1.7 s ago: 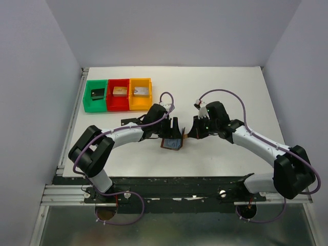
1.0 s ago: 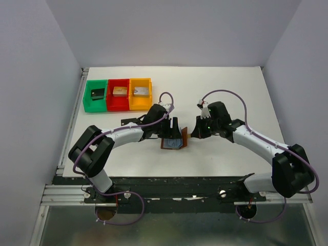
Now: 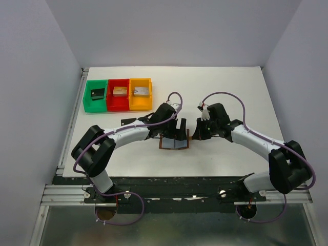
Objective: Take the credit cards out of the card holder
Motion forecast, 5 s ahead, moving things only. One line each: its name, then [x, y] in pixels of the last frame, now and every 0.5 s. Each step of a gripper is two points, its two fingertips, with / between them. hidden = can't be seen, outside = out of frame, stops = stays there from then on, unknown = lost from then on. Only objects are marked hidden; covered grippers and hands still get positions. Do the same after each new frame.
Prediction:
robot's left gripper: [173, 135]/[186, 138] [171, 136]/[184, 139] [171, 136]/[184, 139] [171, 137]/[184, 140] [171, 136]/[184, 139] [172, 136]/[184, 139] [171, 137]/[182, 140] [163, 136]/[176, 138] [165, 129]/[176, 131] [177, 136]/[187, 139] [177, 138]/[186, 140]

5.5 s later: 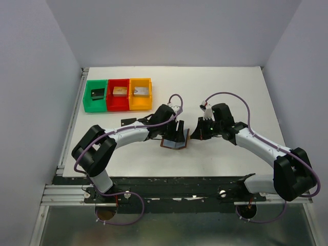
robot's left gripper: [176, 138]/[184, 140] [175, 140]/[183, 142] [172, 137]/[181, 139] [165, 134]/[175, 136] [160, 130]/[170, 131] [168, 130]/[176, 131] [170, 131]/[170, 131] [169, 133]/[169, 133] [169, 135]/[169, 135] stops
robot's right gripper: [192, 136]/[192, 136] [192, 137]/[192, 137] [192, 136]/[192, 136] [192, 136]/[192, 136] [195, 137]/[195, 137] [198, 136]/[205, 135] [185, 126]/[186, 126] [177, 134]/[178, 134] [176, 136]/[179, 137] stops

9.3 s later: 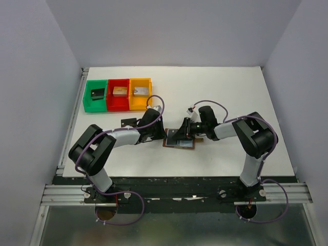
brown card holder with clear sleeves: [179, 139] [179, 139] [179, 139] [179, 139] [181, 139] [185, 140] stops
black credit card: [172, 137] [174, 137] [175, 137] [176, 137] [182, 137] [188, 135] [196, 132] [189, 135] [182, 145] [180, 149] [180, 151]
robot's left gripper: [167, 136]/[167, 136] [167, 136]/[167, 136] [167, 136]/[167, 136] [167, 136]/[167, 136] [167, 136]/[167, 136] [172, 140]/[172, 140] [166, 133]/[179, 134] [161, 122]/[170, 125] [171, 134]/[171, 142] [172, 140]/[171, 144] [173, 144]/[172, 146]
robot's right gripper: [172, 138]/[174, 139] [173, 138]/[175, 139] [175, 138]/[177, 139] [177, 138]/[178, 138] [181, 138]/[181, 138] [190, 138]/[190, 138] [200, 135]/[200, 135] [191, 135]/[191, 135] [184, 146]/[184, 146] [183, 152]/[183, 152] [182, 154]/[182, 154]

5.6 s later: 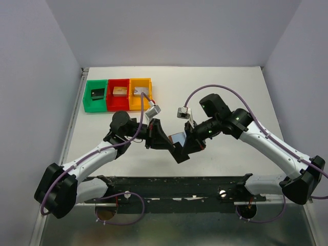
black credit card: [179, 153] [158, 133] [137, 129] [131, 131] [131, 130] [131, 130] [131, 131] [131, 131] [131, 131] hidden hidden
robot's left gripper: [175, 147]/[175, 147] [147, 124]/[147, 124] [127, 125]/[127, 125] [125, 128]/[125, 128] [125, 128]/[125, 128] [124, 131]/[125, 129] [122, 131]/[125, 127] [116, 131]/[121, 125] [130, 126]/[143, 120] [134, 132]/[145, 125] [142, 132]/[152, 127]
robot's right gripper: [182, 154]/[182, 153] [189, 136]/[194, 131] [185, 137]/[190, 133] [183, 137]/[188, 134] [183, 138]/[188, 134] [183, 139]/[188, 135] [182, 139]/[188, 135] [186, 135]/[192, 132] [203, 134]/[213, 134] [202, 135]/[211, 136] [203, 135]/[208, 135]

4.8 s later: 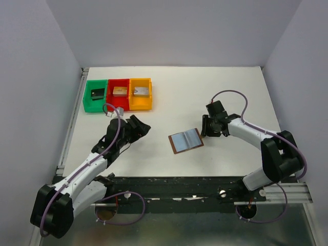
brown card holder with clear sleeves: [186, 141] [186, 141] [183, 141] [181, 141] [180, 141] stops
robot's left gripper: [139, 132]/[149, 126] [145, 132]/[155, 127] [159, 132]/[167, 130] [176, 133]/[183, 133] [181, 135]/[188, 136] [182, 137]/[189, 139] [182, 138]/[189, 140] [177, 137]/[184, 139] [176, 137]/[184, 139] [174, 137]/[182, 140] [178, 136]/[187, 139]
robot's right gripper: [202, 134]/[209, 135] [204, 136]/[206, 136] [202, 136]/[202, 136] [198, 136]/[198, 136] [195, 136]/[195, 136] [194, 136]/[194, 136] [194, 136]/[194, 136] [194, 136]/[194, 136] [194, 136]/[194, 136] [196, 137]/[196, 137] [197, 141]/[197, 141]

